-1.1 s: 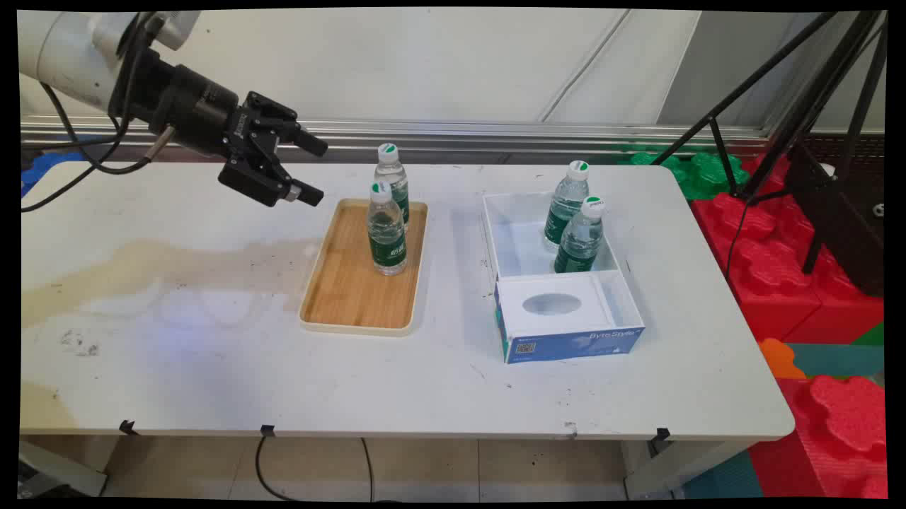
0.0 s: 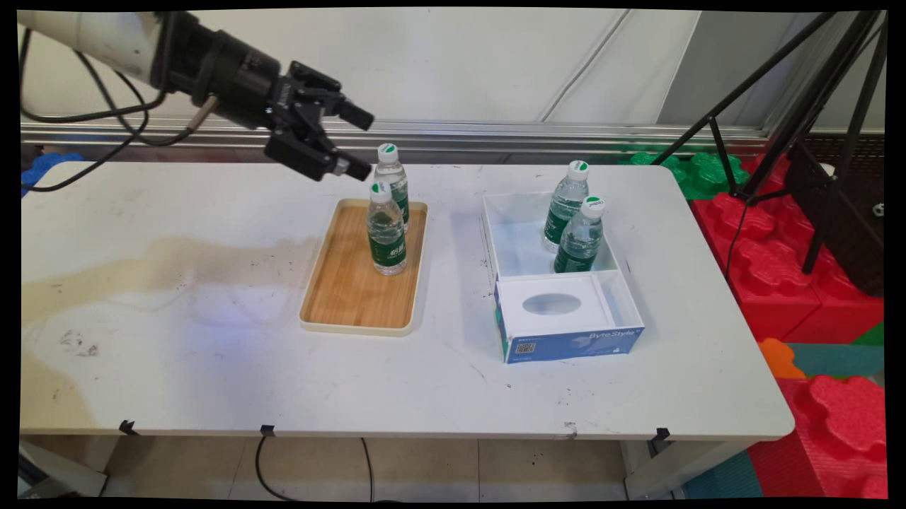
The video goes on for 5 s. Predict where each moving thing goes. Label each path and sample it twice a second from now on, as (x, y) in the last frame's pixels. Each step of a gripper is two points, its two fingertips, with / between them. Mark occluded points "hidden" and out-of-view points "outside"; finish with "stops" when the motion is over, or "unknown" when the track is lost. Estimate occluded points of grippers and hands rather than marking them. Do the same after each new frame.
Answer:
black robot gripper: (367, 173)/(371, 122) (438, 166)/(435, 115) (486, 175)/(478, 124) (532, 195)/(522, 144) (553, 218)/(545, 167) (571, 239)/(562, 193) (584, 252)/(574, 209) (596, 256)/(584, 217) (601, 251)/(590, 223) (603, 249)/(592, 223) (606, 232)/(595, 206)

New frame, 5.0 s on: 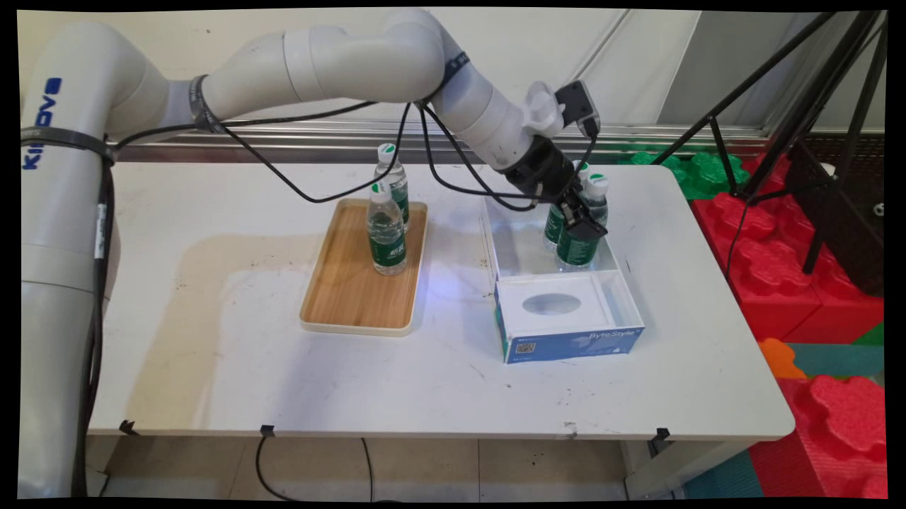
water bottle with green label: (582, 226) (583, 208) (576, 187) (556, 157) (519, 131) (469, 115) (410, 107) (359, 110) (336, 124) (334, 144) (332, 164)
black robot gripper: (606, 232)/(595, 206) (609, 213)/(596, 188) (602, 191)/(589, 166) (582, 160)/(569, 134) (545, 136)/(533, 108) (492, 119)/(481, 90) (430, 112)/(421, 82) (376, 116)/(371, 85) (353, 130)/(349, 100) (350, 150)/(347, 121) (347, 169)/(345, 142)

